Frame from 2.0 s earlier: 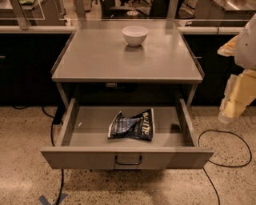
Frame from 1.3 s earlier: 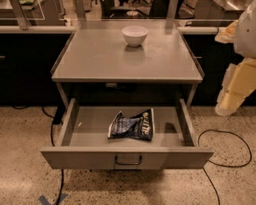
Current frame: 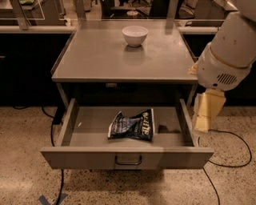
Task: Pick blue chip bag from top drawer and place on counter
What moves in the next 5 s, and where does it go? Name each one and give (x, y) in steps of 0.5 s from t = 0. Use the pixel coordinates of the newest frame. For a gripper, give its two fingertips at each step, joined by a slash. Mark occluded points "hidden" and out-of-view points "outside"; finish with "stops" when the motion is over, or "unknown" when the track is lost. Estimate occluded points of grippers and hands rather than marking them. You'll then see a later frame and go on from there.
robot gripper with yellow fingers: (200, 133)/(190, 71) (190, 137)/(181, 80) (182, 138)/(174, 83) (175, 139)/(167, 84) (170, 141)/(162, 87) (164, 136)/(157, 84) (158, 125)/(155, 77) (158, 127)/(155, 81) (158, 130)/(154, 85) (156, 134)/(152, 91) (153, 136)/(149, 95)

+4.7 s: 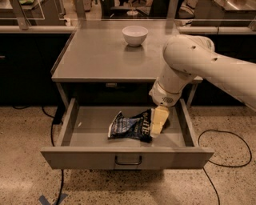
robot gripper with yellow fingers: (154, 135)/(150, 93) (152, 136)/(149, 96) (151, 137)/(149, 98) (151, 140)/(150, 103) (151, 148)/(151, 110) (150, 150)/(150, 112) (146, 145)/(148, 107) (146, 145)/(148, 107) (145, 145)/(148, 108) (145, 145)/(148, 110) (144, 147)/(146, 112)

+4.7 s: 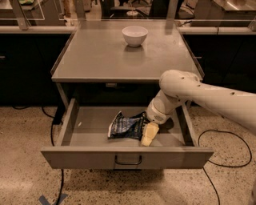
blue chip bag: (132, 126) (132, 127) (132, 127) (132, 127) (132, 128) (132, 131) (131, 133) (130, 134) (130, 135) (128, 136) (127, 136)
grey drawer with metal handle: (127, 134) (127, 135) (127, 135) (127, 135) (127, 136) (127, 138) stops
robot gripper with yellow fingers: (144, 147)/(147, 111) (144, 147)/(146, 112) (142, 147)/(145, 111) (140, 146)/(144, 110) (138, 149)/(142, 114) (137, 151)/(140, 118) (136, 152)/(139, 120) (134, 152)/(138, 122) (132, 151)/(137, 124) (132, 147)/(136, 127) (131, 143)/(134, 130)

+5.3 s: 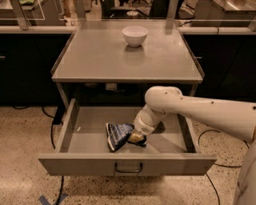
blue chip bag: (126, 136) (126, 134) (126, 132) (127, 127) (129, 122) (129, 118) (127, 116) (124, 114) (125, 111) (128, 108) (129, 102)
robot gripper with yellow fingers: (131, 141)/(134, 132) (132, 137)/(134, 129) (134, 134)/(135, 126) (136, 129)/(138, 121) (139, 123)/(140, 115) (138, 120)/(140, 111) (137, 117)/(138, 108) (135, 115)/(136, 106) (136, 112)/(137, 103) (138, 109)/(140, 100) (139, 104)/(141, 94)

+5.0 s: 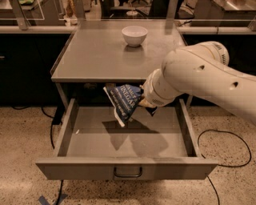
blue chip bag: (129, 102) (127, 95) (125, 89) (131, 86) (142, 79) (151, 72) (156, 64) (150, 59) (142, 56) (140, 59) (137, 63)
robot gripper with yellow fingers: (139, 104)/(141, 94) (139, 96)/(140, 87) (137, 90)/(138, 81) (142, 88)/(143, 79) (152, 81)/(153, 73) (160, 74)/(161, 66) (163, 66)/(164, 59) (156, 61)/(157, 54) (148, 57)/(150, 51) (146, 61)/(147, 55) (143, 65)/(144, 59)

